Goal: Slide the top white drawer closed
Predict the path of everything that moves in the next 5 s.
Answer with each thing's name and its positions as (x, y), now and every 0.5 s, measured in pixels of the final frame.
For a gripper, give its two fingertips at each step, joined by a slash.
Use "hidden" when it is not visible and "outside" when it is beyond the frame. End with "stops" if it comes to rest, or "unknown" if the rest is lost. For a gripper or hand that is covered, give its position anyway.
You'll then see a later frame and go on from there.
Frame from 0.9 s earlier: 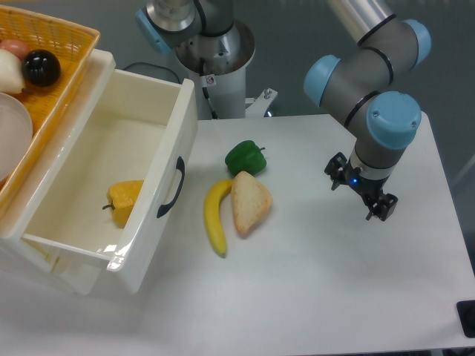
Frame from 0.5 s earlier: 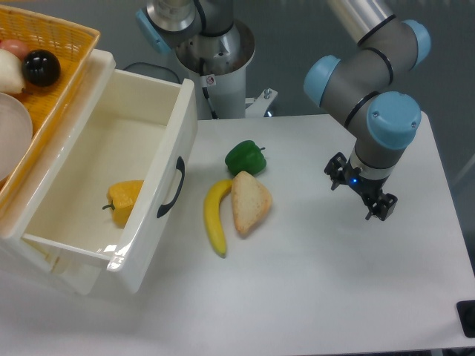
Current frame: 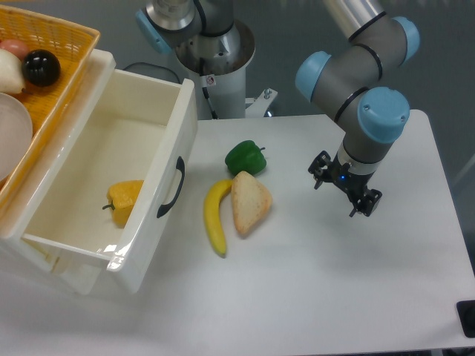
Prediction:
white drawer with black handle: (116, 178) (116, 178) (116, 178) (116, 178) (116, 178) (116, 178) (113, 177) (108, 176) (95, 173) (82, 169) (69, 166)
yellow bell pepper: (126, 202) (126, 202) (126, 202) (126, 202) (126, 202) (126, 202) (123, 201) (117, 200) (103, 195) (87, 191) (72, 188)
gripper: (353, 213)/(322, 186) (296, 230)/(271, 217) (254, 226)/(235, 217) (221, 206)/(205, 196) (203, 203)/(195, 198) (198, 200)/(192, 196) (185, 197)/(179, 192) (176, 194)/(170, 190) (162, 191)/(156, 186) (145, 187)/(139, 182) (130, 184)/(125, 178)

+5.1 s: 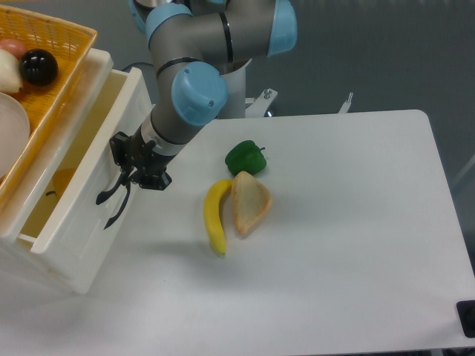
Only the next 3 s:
white drawer with black handle: (67, 165) (60, 163) (53, 161) stops
gripper: (128, 183)/(123, 178) (119, 180)/(113, 175) (112, 179)/(107, 173) (112, 179)/(106, 173) (165, 192)/(153, 182) (324, 194)/(297, 185) (408, 175)/(367, 161)

